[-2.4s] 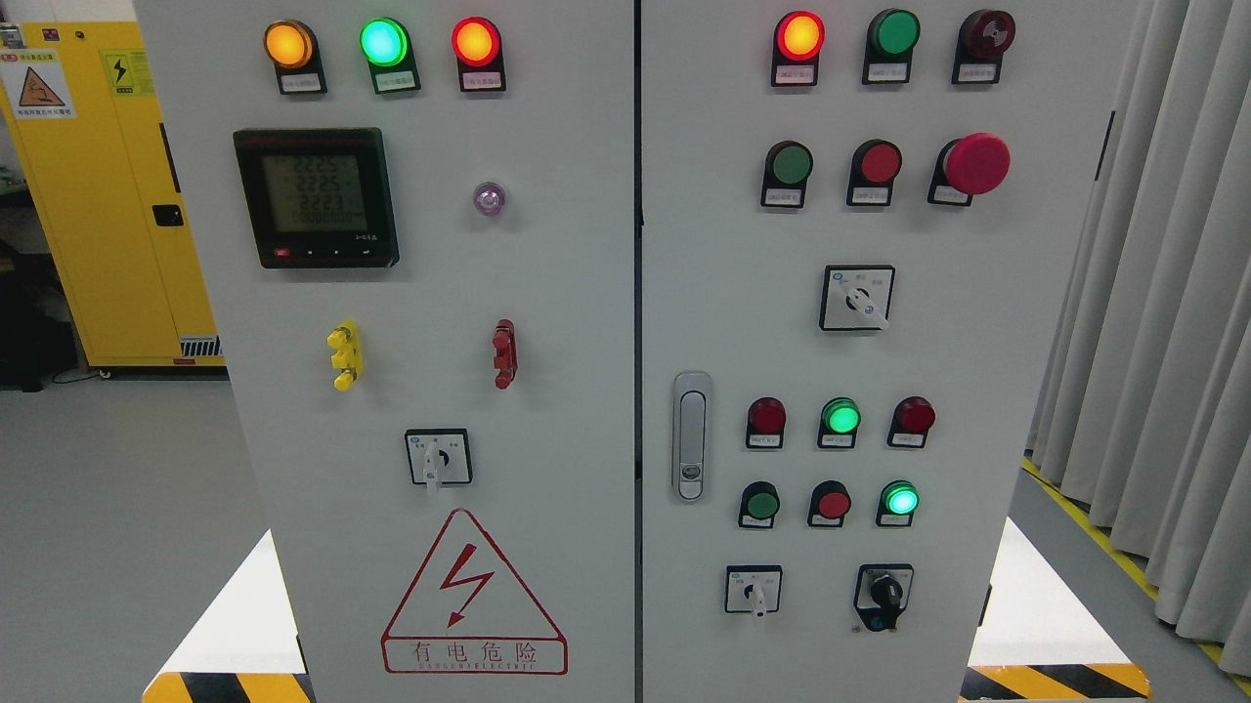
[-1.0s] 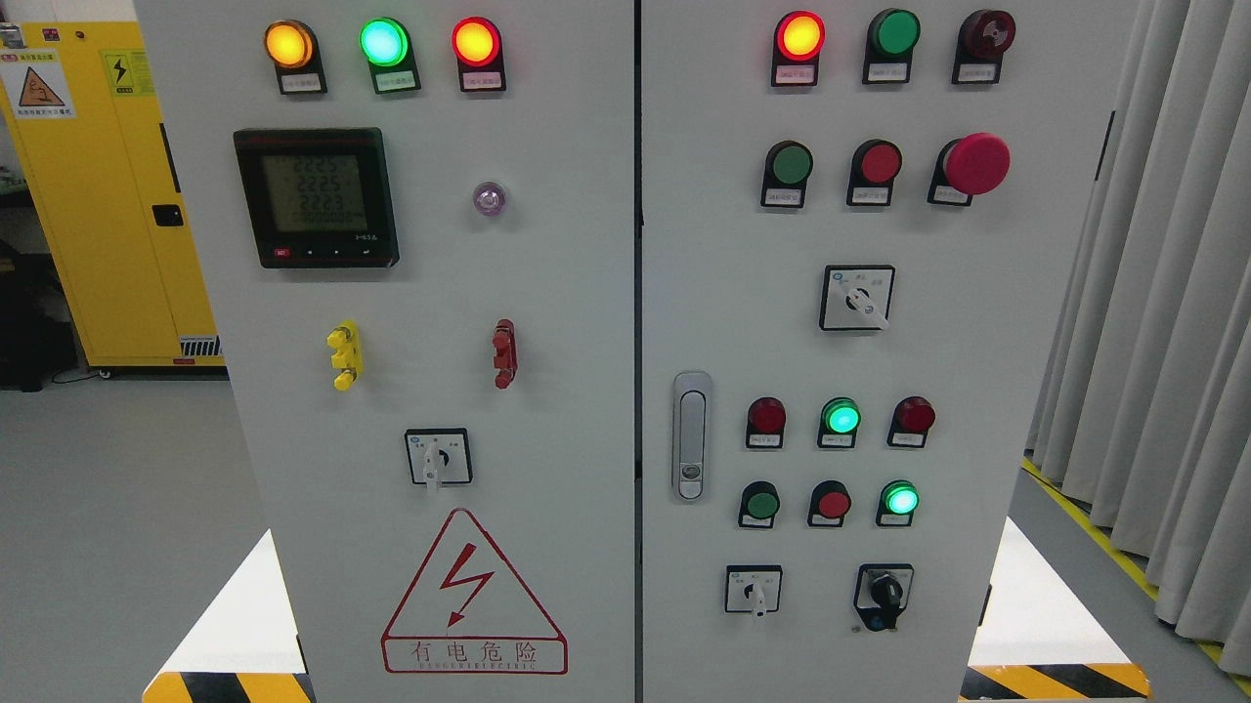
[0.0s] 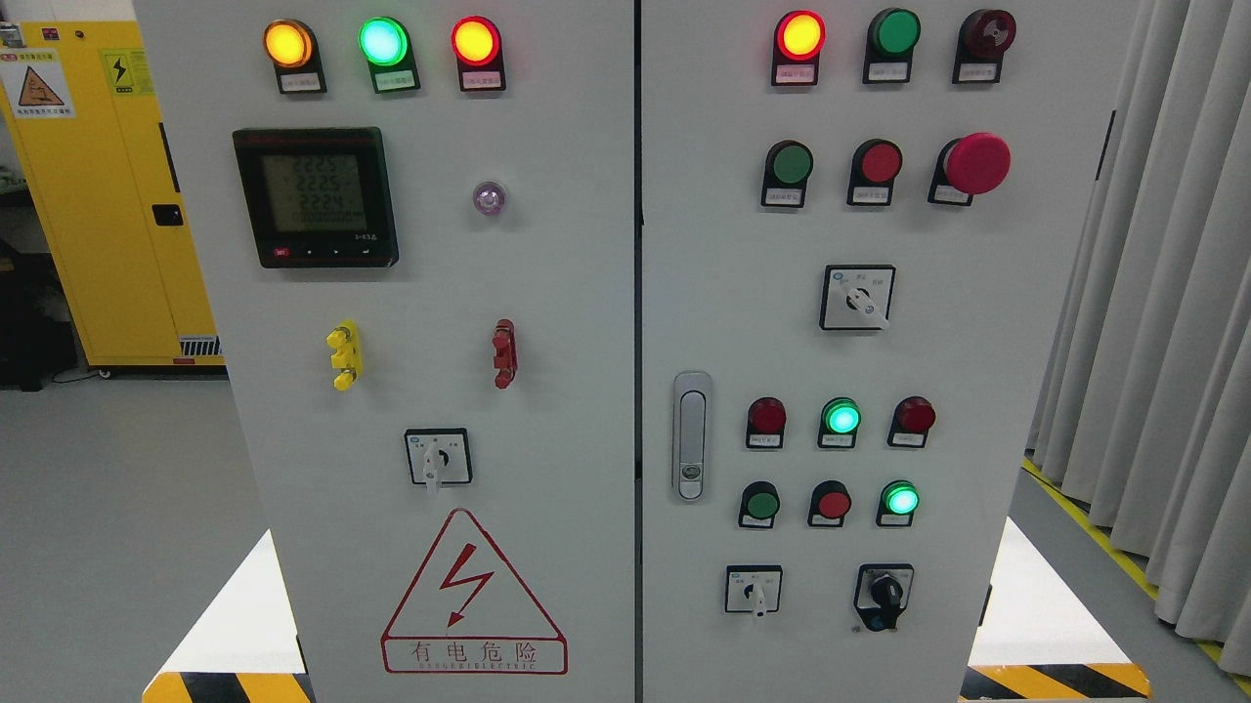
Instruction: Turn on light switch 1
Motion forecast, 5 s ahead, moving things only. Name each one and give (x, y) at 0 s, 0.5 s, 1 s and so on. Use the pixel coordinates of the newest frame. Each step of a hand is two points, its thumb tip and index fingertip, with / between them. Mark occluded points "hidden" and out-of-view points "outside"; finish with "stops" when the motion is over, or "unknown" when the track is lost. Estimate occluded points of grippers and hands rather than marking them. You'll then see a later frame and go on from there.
grey robot hand: outside outside outside (416, 668)/(397, 676) (410, 629)/(390, 641) (420, 590)/(400, 604) (437, 561)/(415, 574) (446, 535)/(419, 550) (449, 516)/(420, 531) (448, 501)/(422, 516) (448, 486)/(424, 501)

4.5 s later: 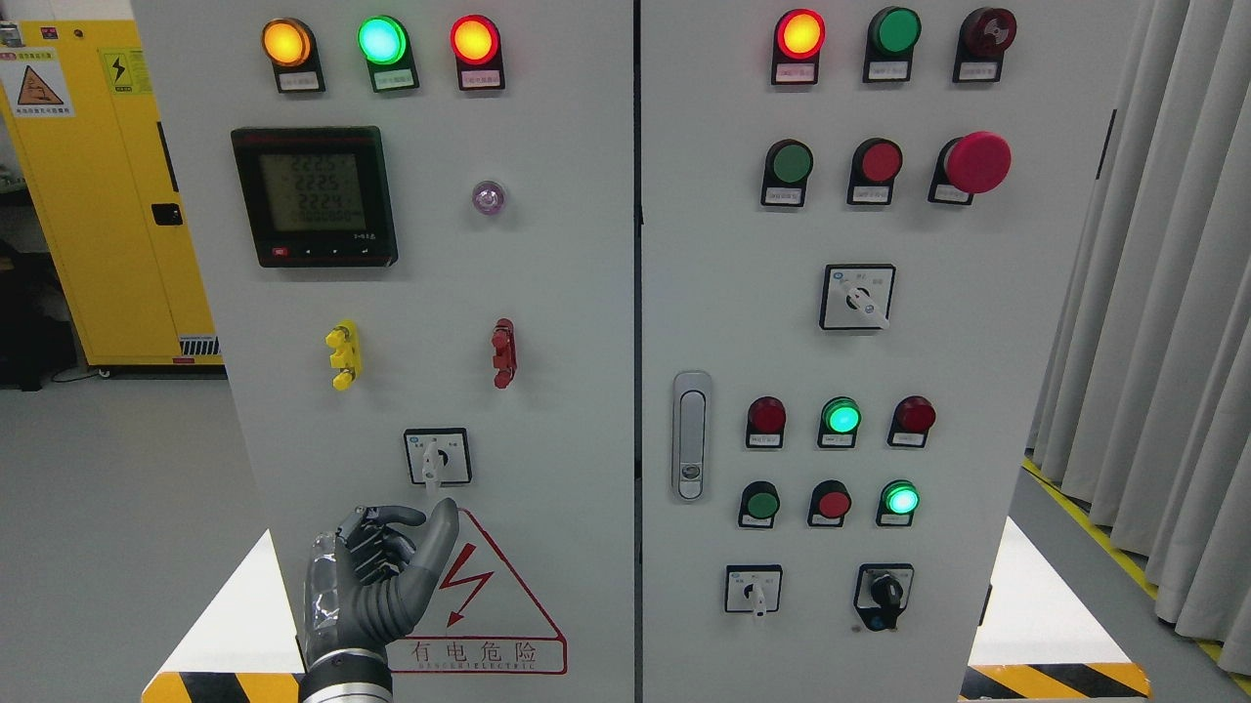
grey robot hand: (448, 502)/(422, 517) (448, 486)/(424, 502) (449, 478)/(424, 494) (450, 473)/(424, 489) (451, 470)/(424, 487) (450, 465)/(423, 484) (448, 461)/(422, 481) stops

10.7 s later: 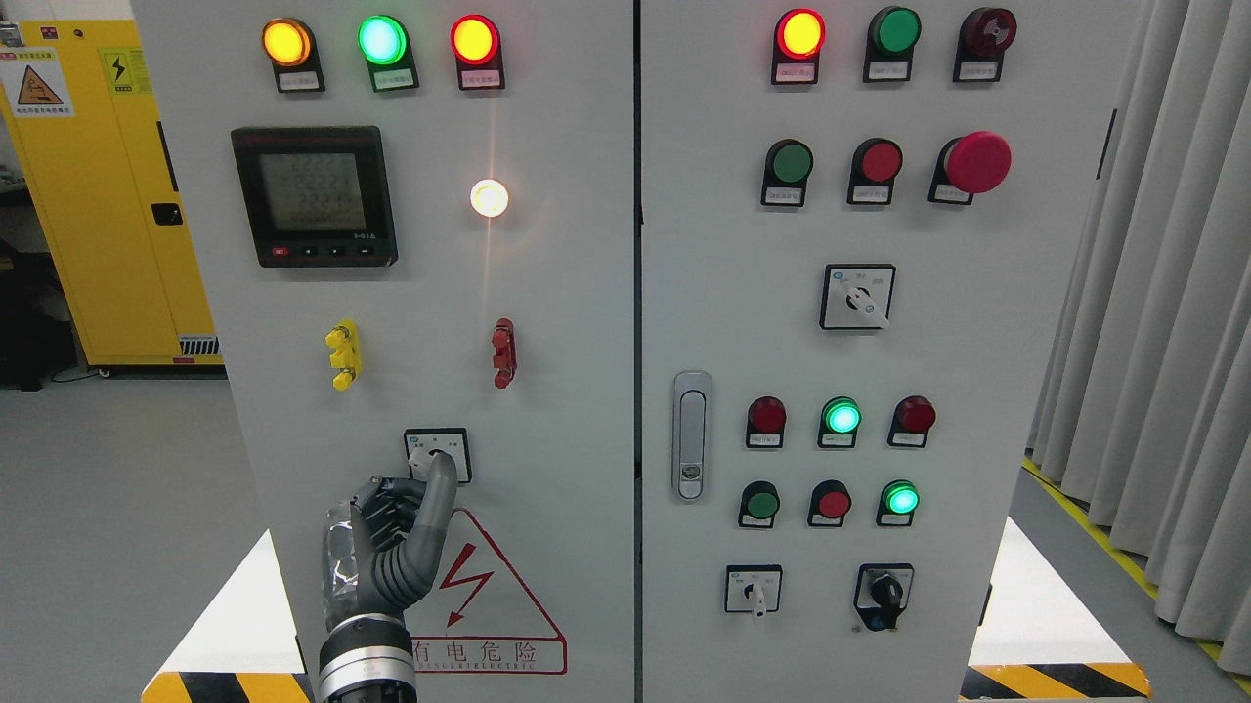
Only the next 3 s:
robot's left hand: (427, 503) (411, 565) outside outside outside outside outside

